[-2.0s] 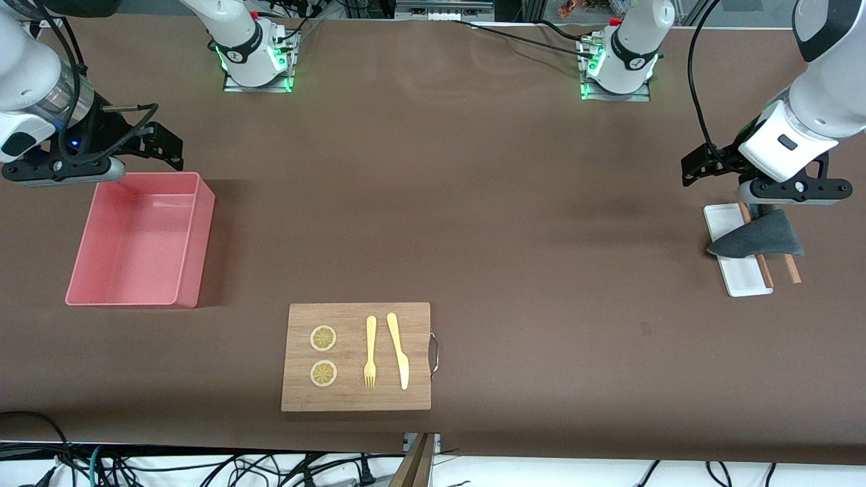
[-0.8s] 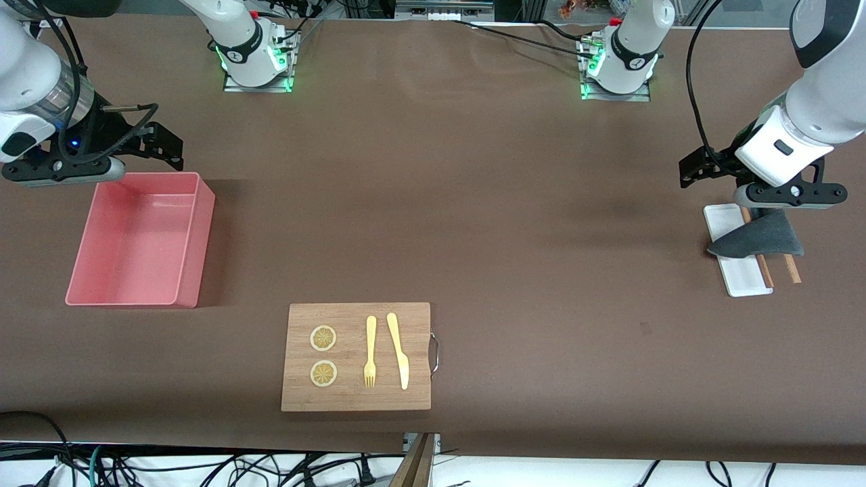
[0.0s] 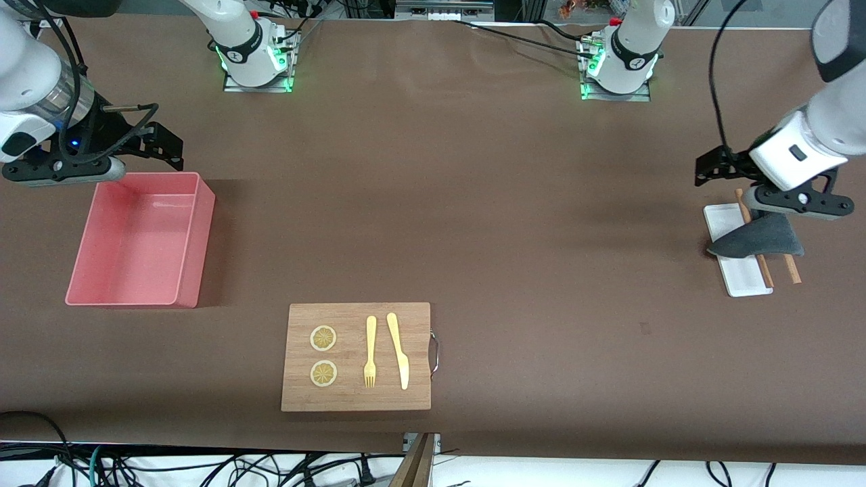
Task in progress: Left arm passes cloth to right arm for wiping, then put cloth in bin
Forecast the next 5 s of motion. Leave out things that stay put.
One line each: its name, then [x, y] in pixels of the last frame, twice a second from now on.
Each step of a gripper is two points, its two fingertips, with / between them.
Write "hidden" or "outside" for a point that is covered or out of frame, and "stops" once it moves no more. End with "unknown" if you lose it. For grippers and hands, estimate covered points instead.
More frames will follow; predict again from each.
grey and pink cloth: [760, 233] [760, 233] [760, 233] [760, 233] [760, 233] [760, 233] [760, 233] [761, 232] [771, 229] [794, 217] [736, 222]
robot's left gripper: [697, 181]/[748, 189] [803, 185]/[848, 207] [821, 205]/[841, 236] [797, 209]/[809, 241] [771, 205]/[779, 238] [757, 216]/[762, 237] [757, 227]/[758, 228] [762, 228]/[762, 229] [806, 215]/[806, 215] [847, 188]/[847, 188] [782, 188]/[782, 188]

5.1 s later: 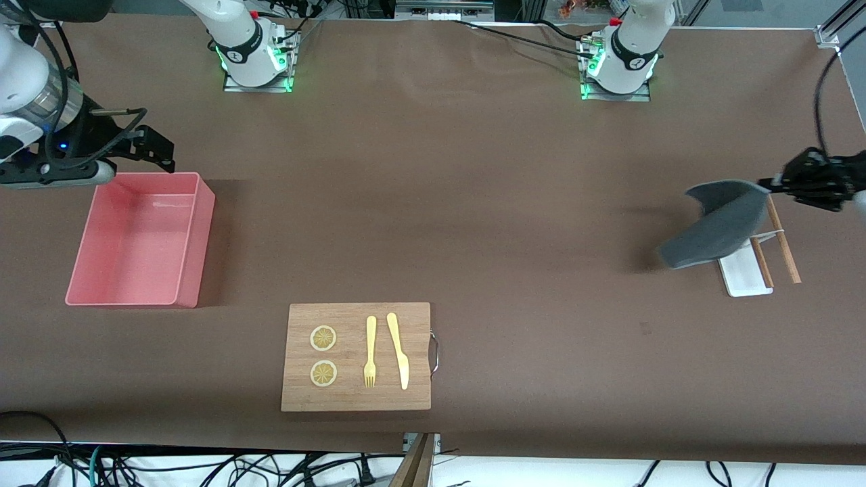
grey and pink cloth: [720, 223] [610, 213] [543, 212] [477, 211] [425, 209] [428, 201] [437, 208] [432, 208] [408, 223] [347, 225] [286, 226]
robot's left gripper: [757, 186]/[757, 186] [634, 174]/[634, 174] [539, 178]/[539, 178] [488, 159]/[488, 159] [440, 161]/[441, 161] [417, 152]/[417, 152] [417, 153]/[417, 153] [417, 153]/[417, 153] [412, 156]/[432, 159] [464, 180]/[508, 180] [554, 198]/[603, 199]
robot's right gripper: [117, 172]/[170, 169] [119, 177]/[171, 167] [184, 182]/[214, 142] [291, 213]/[293, 167] [356, 234]/[357, 188] [400, 234]/[405, 188] [426, 229]/[434, 196] [432, 215]/[433, 214] [412, 210]/[412, 208] [347, 212]/[347, 211] [260, 204]/[260, 203]

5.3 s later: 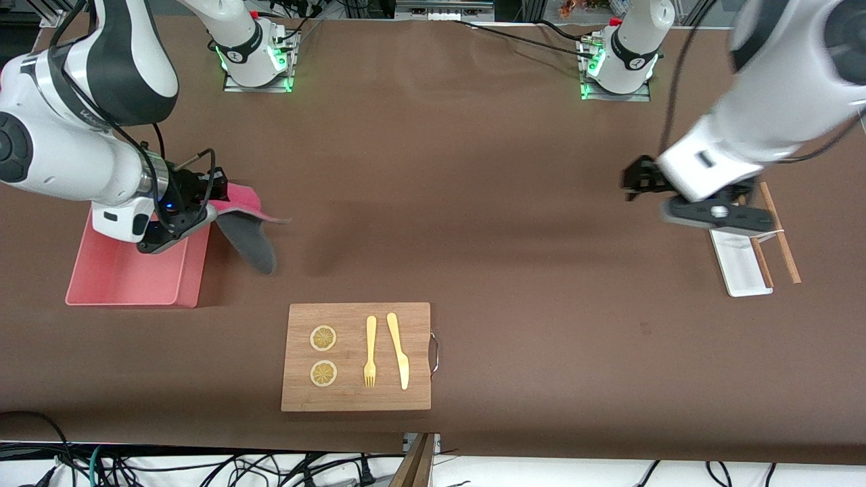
grey and pink cloth: [246, 227] [234, 223] [250, 239] [280, 252] [332, 239] [384, 227] [404, 223] [357, 235] [290, 249] [234, 248] [169, 228]
robot's left gripper: [631, 195]/[686, 204] [691, 175]/[742, 181] [684, 170]/[736, 178] [687, 172]/[739, 179] [687, 173]/[739, 180] stops
robot's right gripper: [225, 201]/[226, 200] [217, 203]/[218, 203] [241, 233]/[242, 233] [267, 248]/[268, 248] [334, 237]/[335, 237] [405, 213]/[406, 214] [403, 210]/[404, 211] [342, 229]/[343, 229] [259, 245]/[260, 246] [212, 243]/[213, 243] [151, 208]/[152, 208]

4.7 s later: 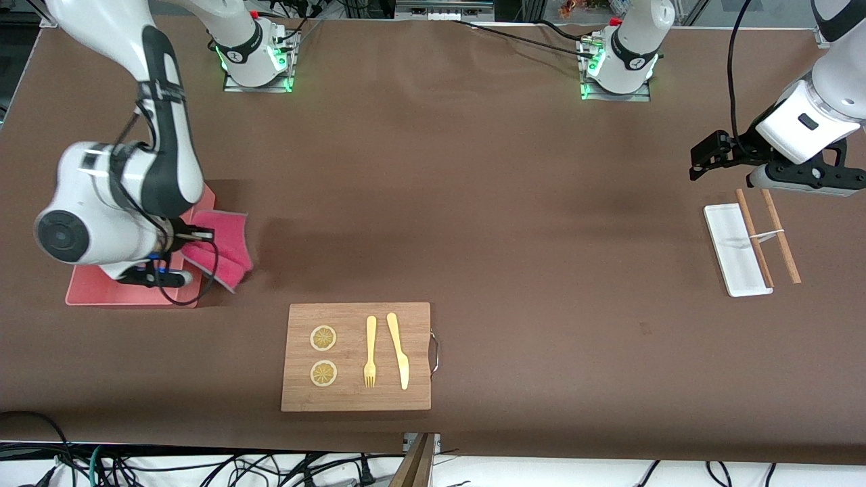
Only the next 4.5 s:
grey and pink cloth: [216, 246] [138, 222] [108, 221] [132, 237] [160, 253] stops
robot's right gripper: [203, 232]/[204, 232] [116, 201]/[117, 201] [78, 200]/[79, 201] [110, 220]/[111, 220] [104, 231]/[136, 231] [93, 231]/[140, 228] [94, 212]/[141, 204] [99, 193]/[148, 186] [98, 173]/[148, 166] [96, 174]/[148, 167]

